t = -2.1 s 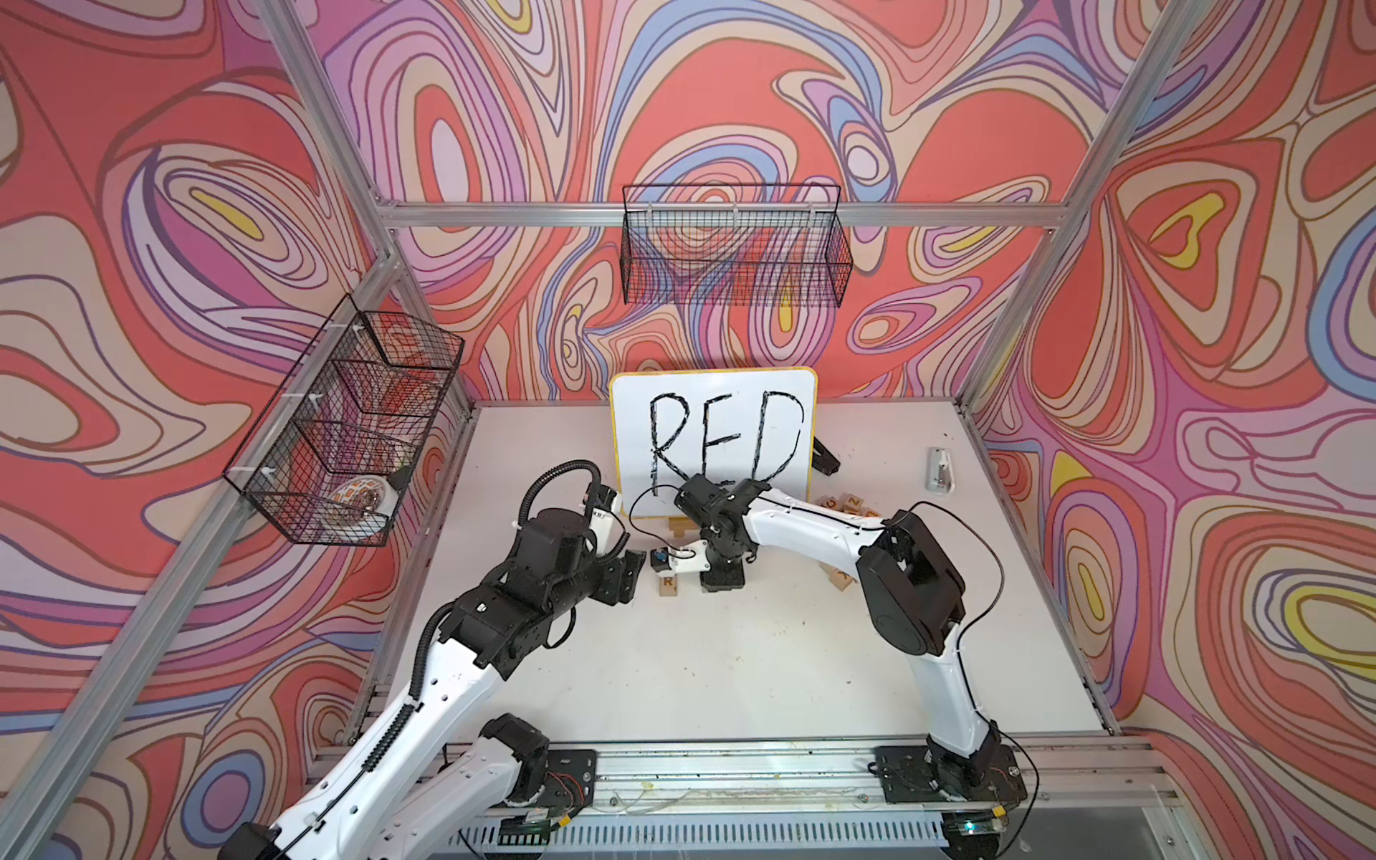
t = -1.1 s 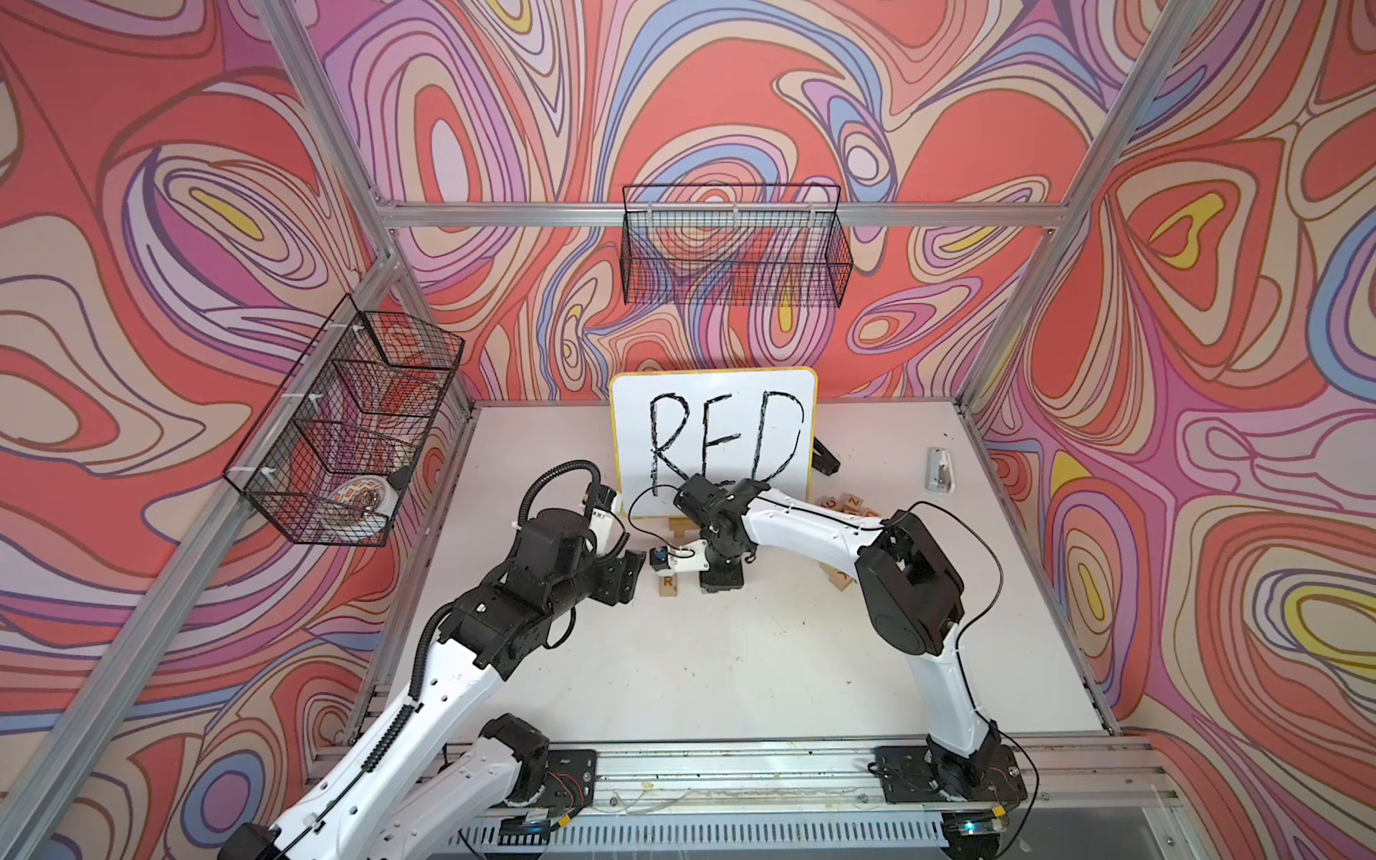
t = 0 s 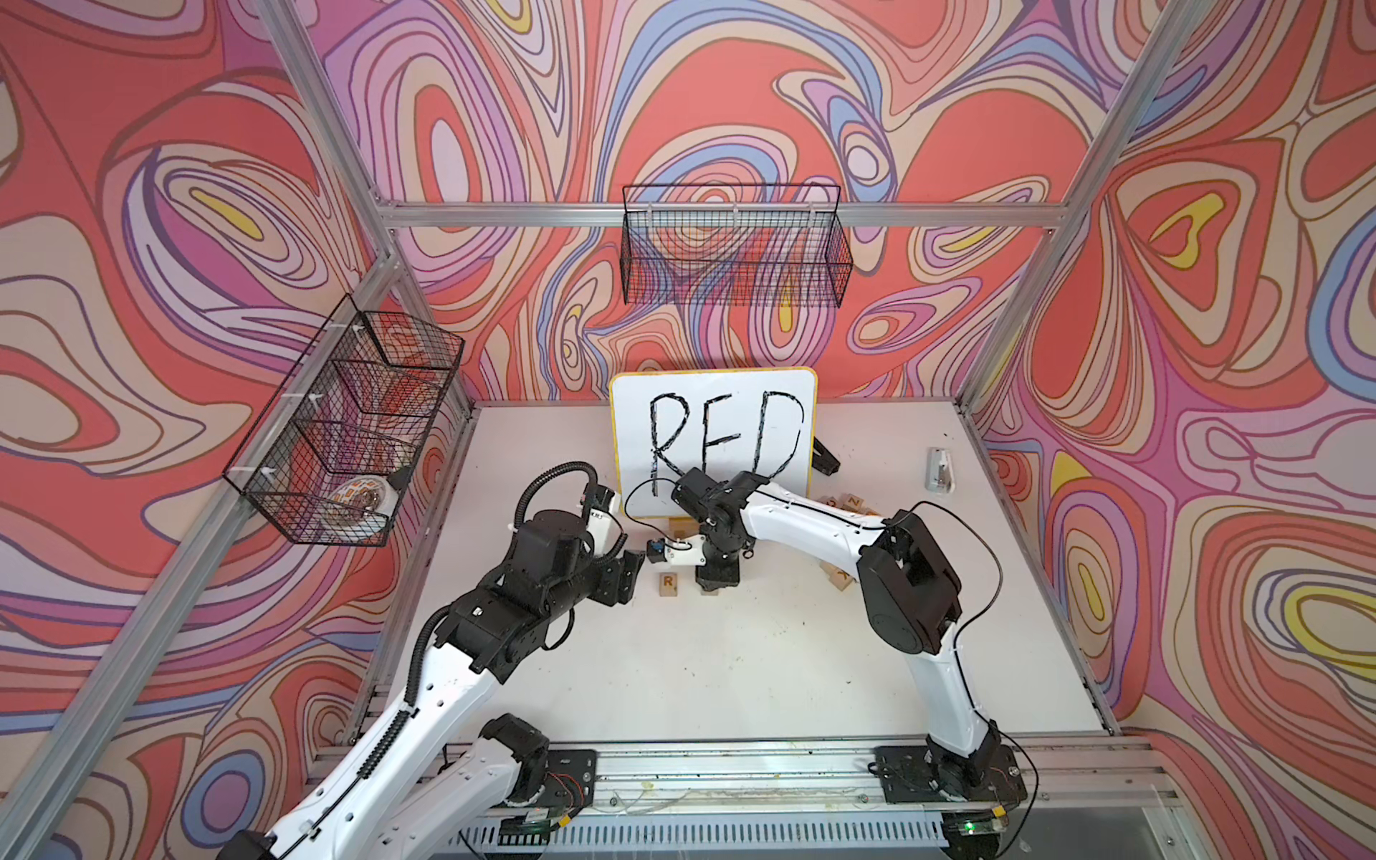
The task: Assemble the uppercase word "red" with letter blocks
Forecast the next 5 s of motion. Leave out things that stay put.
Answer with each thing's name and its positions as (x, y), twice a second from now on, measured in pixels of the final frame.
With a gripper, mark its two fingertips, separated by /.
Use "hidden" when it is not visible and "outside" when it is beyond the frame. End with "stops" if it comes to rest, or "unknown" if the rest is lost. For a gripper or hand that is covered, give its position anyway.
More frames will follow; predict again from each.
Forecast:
left gripper: (626, 598)/(641, 555) (626, 598)/(641, 555) (626, 598)/(641, 555) (634, 587)/(649, 544) (644, 577)/(659, 534) stops
right gripper: (707, 587)/(707, 568) (712, 565)/(718, 546) (765, 549)/(766, 529) (811, 542)/(801, 521) (824, 541)/(814, 522) stops

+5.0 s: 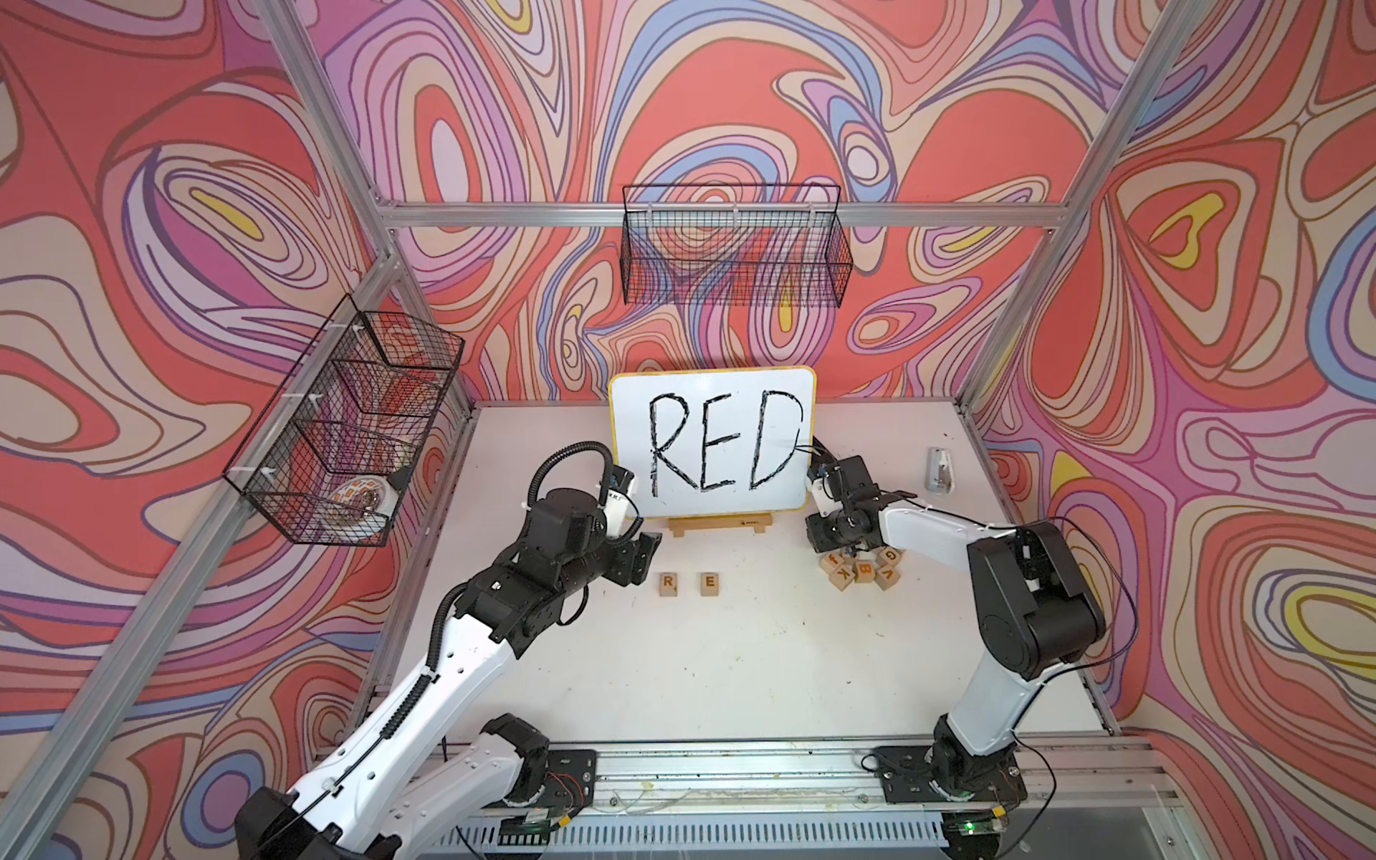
right gripper: (823, 548)/(813, 531) (824, 548)/(814, 531) (829, 545)/(818, 528) (808, 561)/(798, 543) (773, 584)/(760, 571) (757, 588)/(739, 583) stops

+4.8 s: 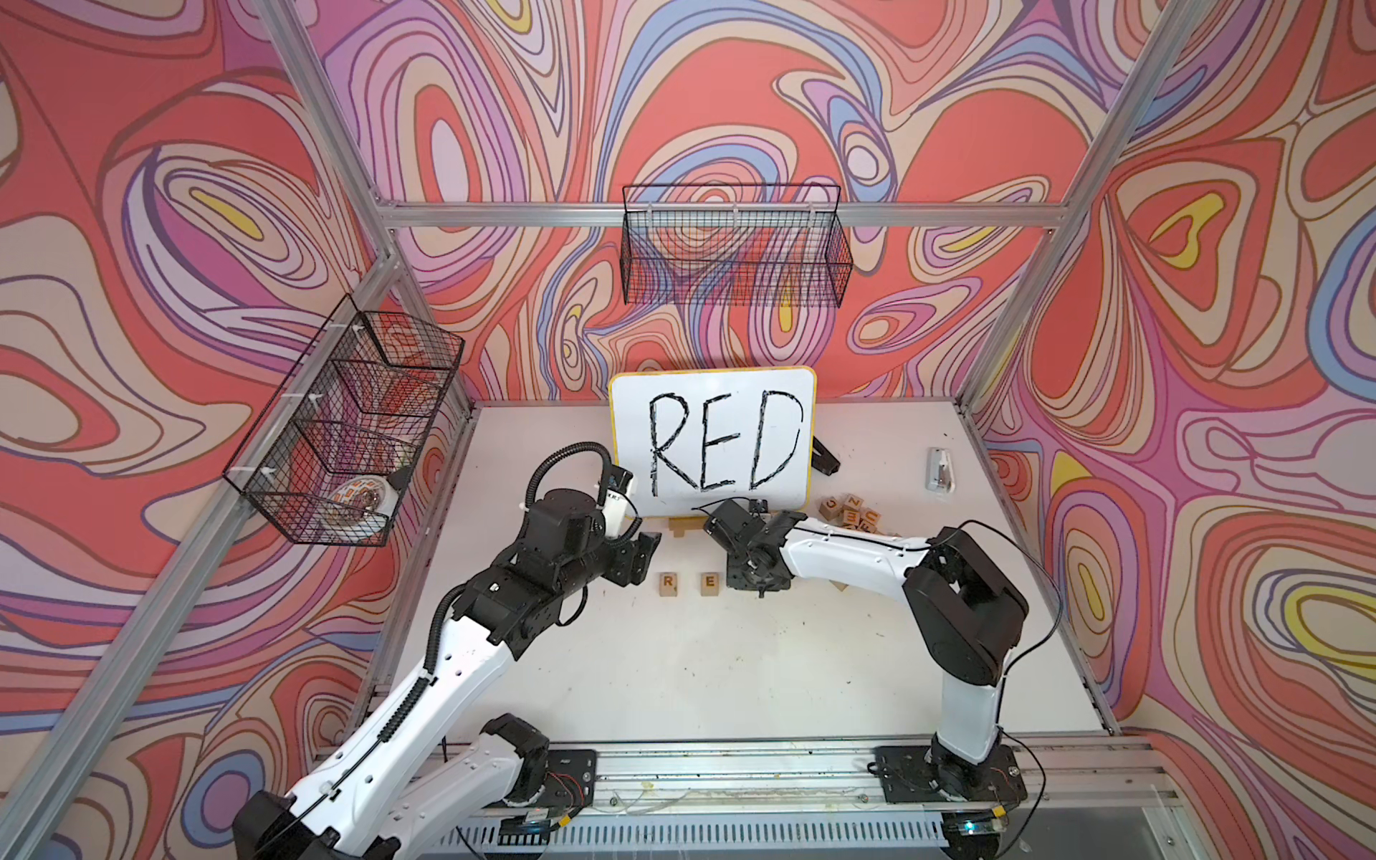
right gripper: (753, 585)/(733, 583) (757, 587)/(737, 585) (759, 589)/(740, 587) (759, 572)/(741, 578) (764, 565)/(750, 579) (770, 564)/(764, 583) (765, 566)/(762, 586) stops

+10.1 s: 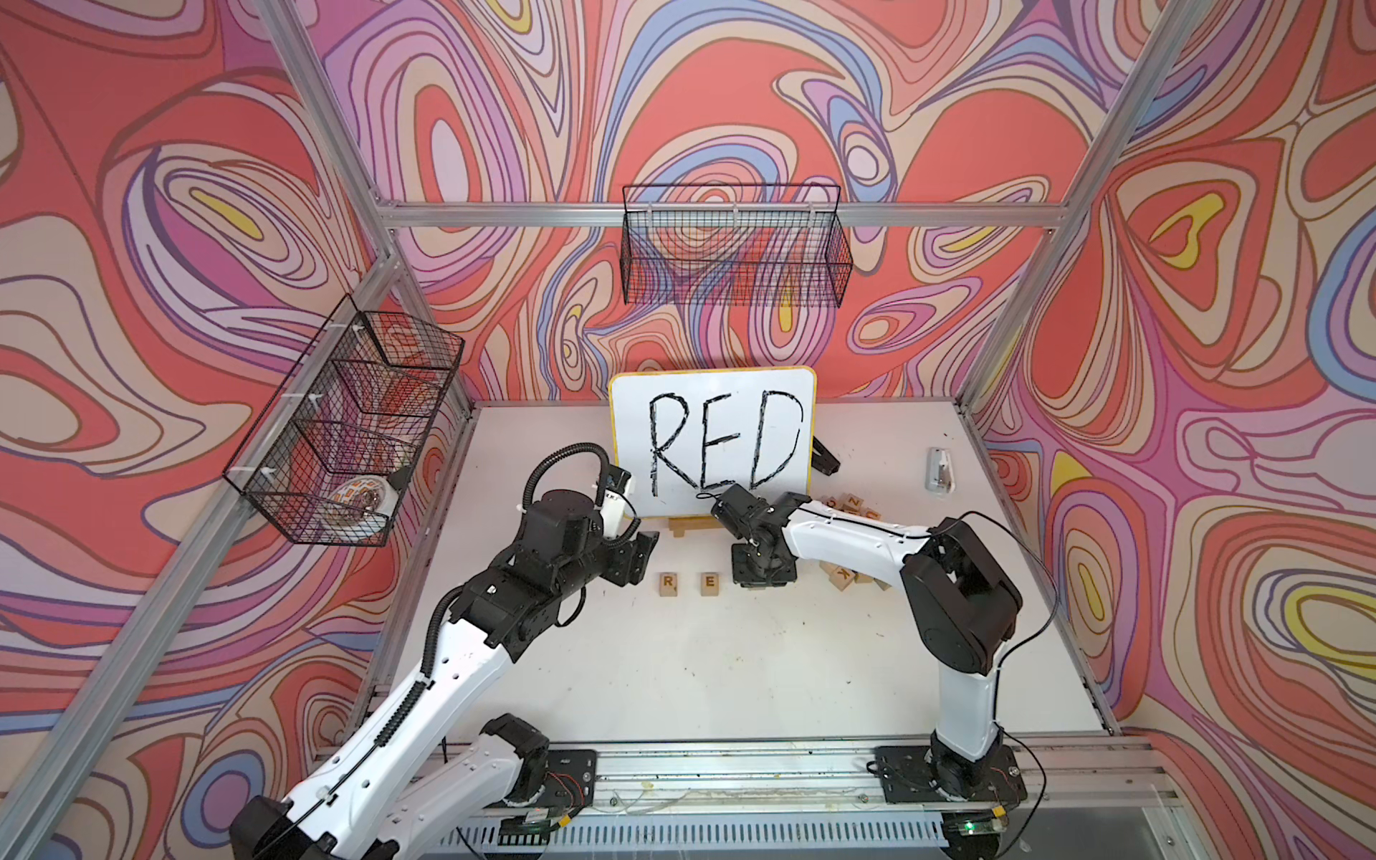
left gripper: (639, 580)/(656, 535) (639, 580)/(656, 535) (639, 580)/(656, 535) (639, 580)/(656, 535) (639, 580)/(656, 535) (639, 580)/(656, 535) (638, 580)/(655, 535) (633, 577)/(644, 533) (602, 561)/(571, 542) (574, 545)/(503, 550) (576, 531)/(505, 535)
right gripper: (765, 578)/(744, 580) (765, 578)/(744, 580) (765, 578)/(744, 580) (765, 578)/(744, 580) (773, 578)/(738, 580) (793, 578)/(722, 580) (813, 554)/(737, 557) (869, 524)/(803, 518) (929, 531)/(871, 519) (932, 541)/(872, 531) (937, 529)/(875, 518)

